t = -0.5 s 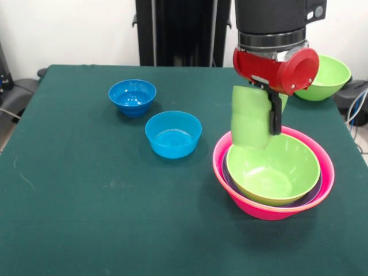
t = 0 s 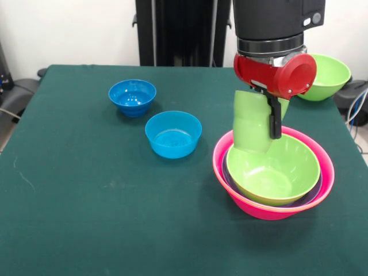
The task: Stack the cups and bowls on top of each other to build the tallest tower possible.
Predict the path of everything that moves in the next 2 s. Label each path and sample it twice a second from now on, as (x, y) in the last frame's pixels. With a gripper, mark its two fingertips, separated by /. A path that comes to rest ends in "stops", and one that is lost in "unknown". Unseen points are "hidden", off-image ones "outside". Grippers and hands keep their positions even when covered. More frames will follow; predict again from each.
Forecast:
green plastic cup: (258, 120) (265, 118) (264, 118) (213, 118) (164, 107)
gripper: (271, 137)/(271, 137) (279, 135)/(279, 135) (274, 135)/(274, 135) (214, 134)/(214, 134) (160, 119)/(160, 119)

